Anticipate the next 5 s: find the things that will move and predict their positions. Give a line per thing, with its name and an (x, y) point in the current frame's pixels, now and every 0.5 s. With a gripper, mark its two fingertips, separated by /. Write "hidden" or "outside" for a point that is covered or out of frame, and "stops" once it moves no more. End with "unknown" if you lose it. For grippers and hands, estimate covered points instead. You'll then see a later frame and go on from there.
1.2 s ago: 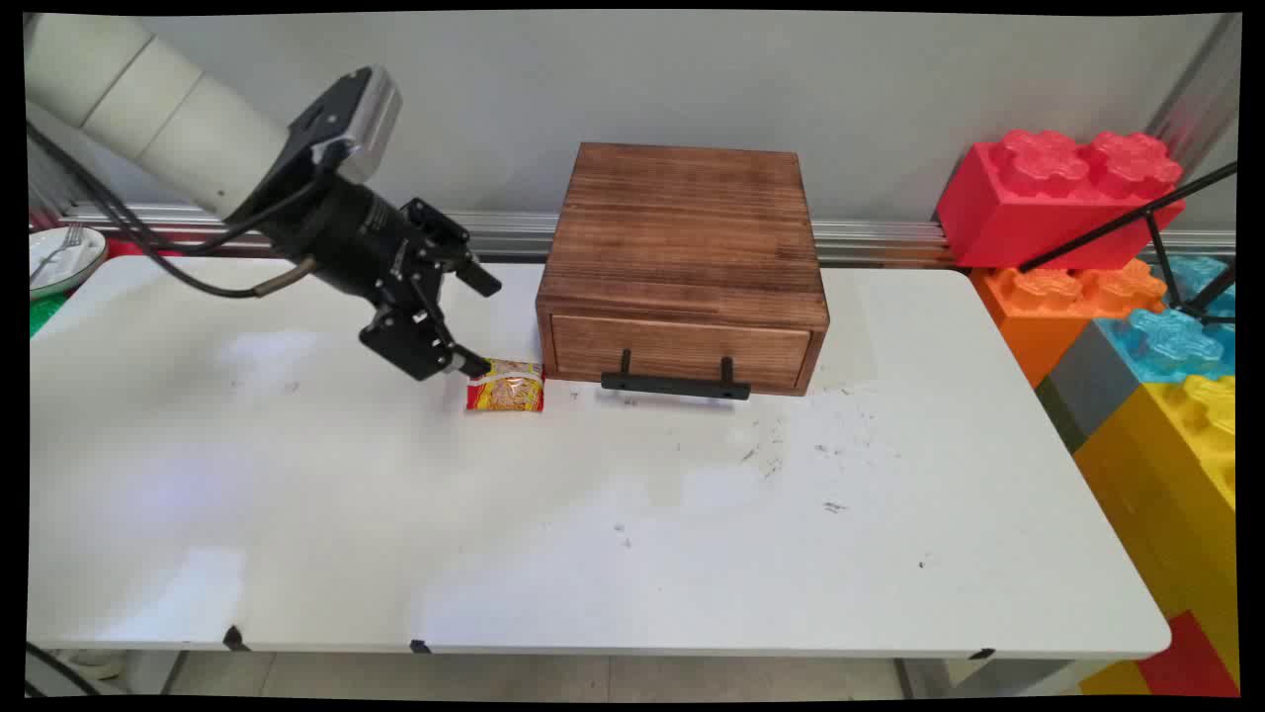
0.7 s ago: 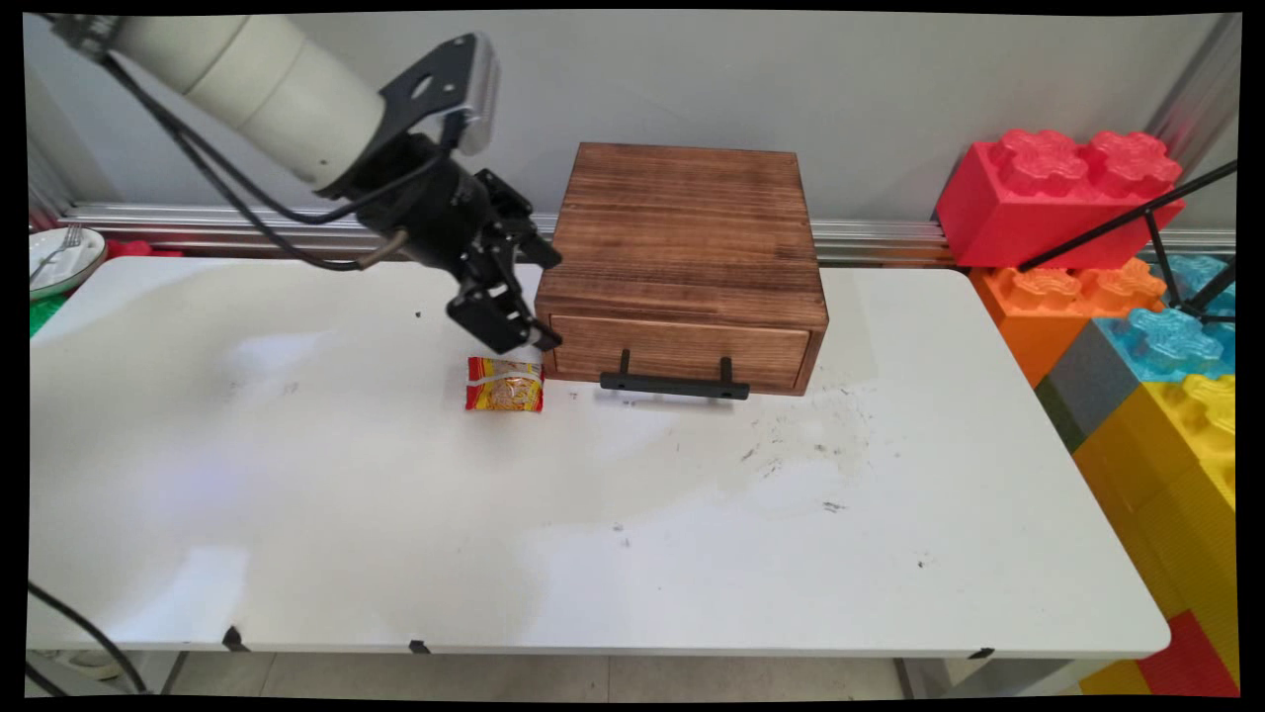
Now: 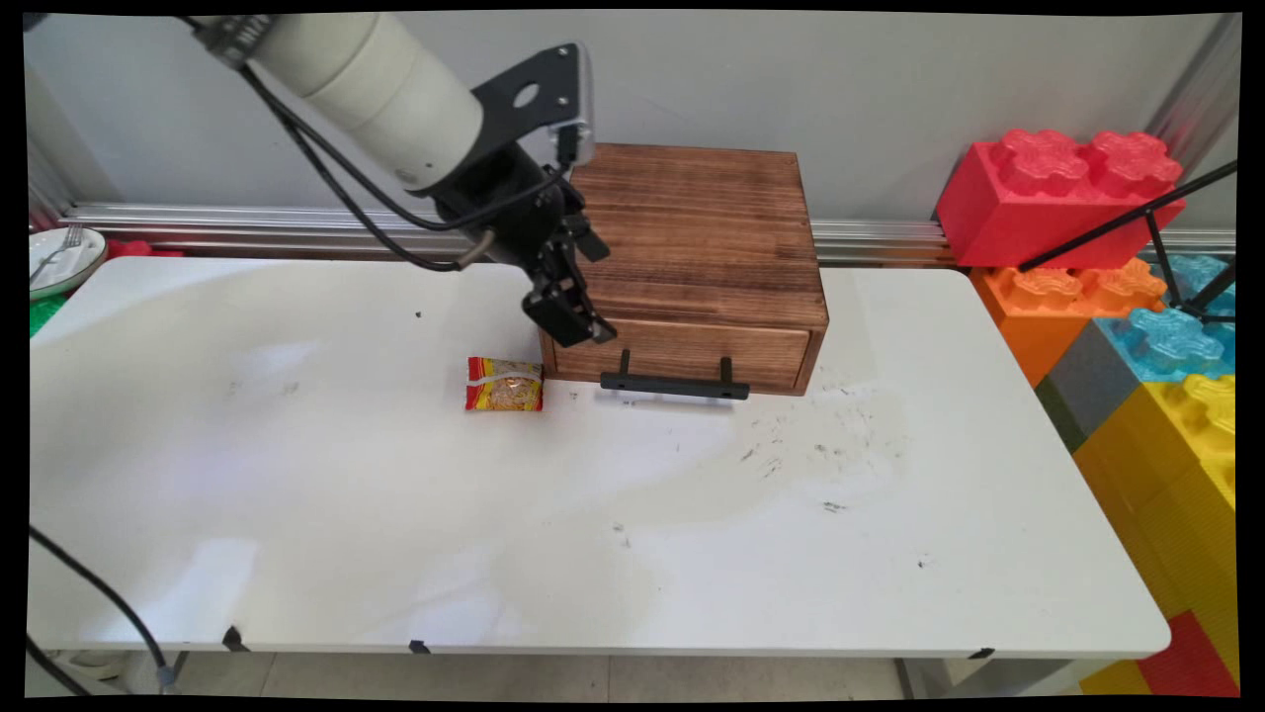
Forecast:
black robot gripper: (611, 336)/(603, 255) (650, 345)/(638, 268) (660, 366)/(649, 289) (669, 387)/(658, 311) (676, 407)/(666, 333) (676, 421)/(666, 348) (674, 429)/(665, 357) (671, 436)/(664, 365) (668, 446)/(662, 374) (666, 455)/(661, 382) (664, 471)/(660, 397)

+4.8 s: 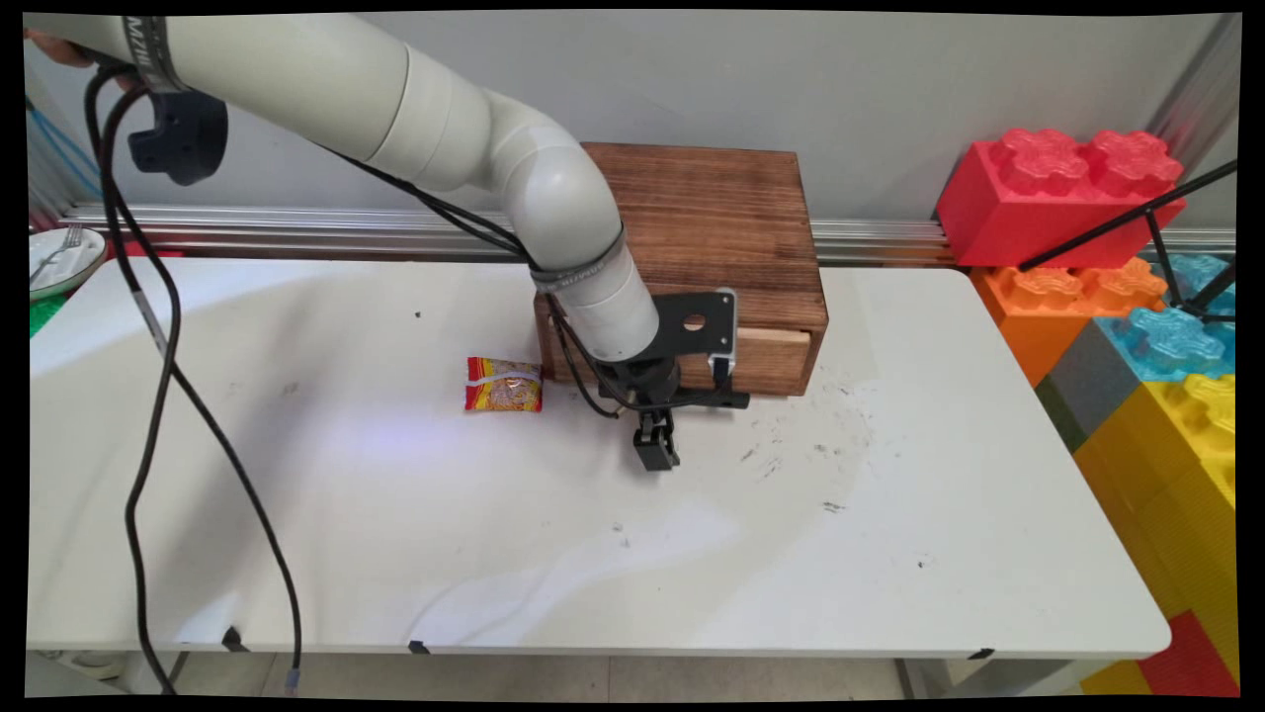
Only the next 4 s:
wooden drawer with black handle: (682, 287) (681, 304) (681, 320) (680, 338) (679, 358) (678, 377) (677, 396) (676, 414) (676, 427)
black robot gripper: (664, 461)/(660, 388) (663, 486)/(659, 411) (661, 512)/(658, 433) (660, 538)/(656, 457) (656, 571)/(653, 482) (651, 603)/(649, 507) (644, 630)/(644, 532) (637, 658)/(638, 557) (632, 678)/(635, 576)

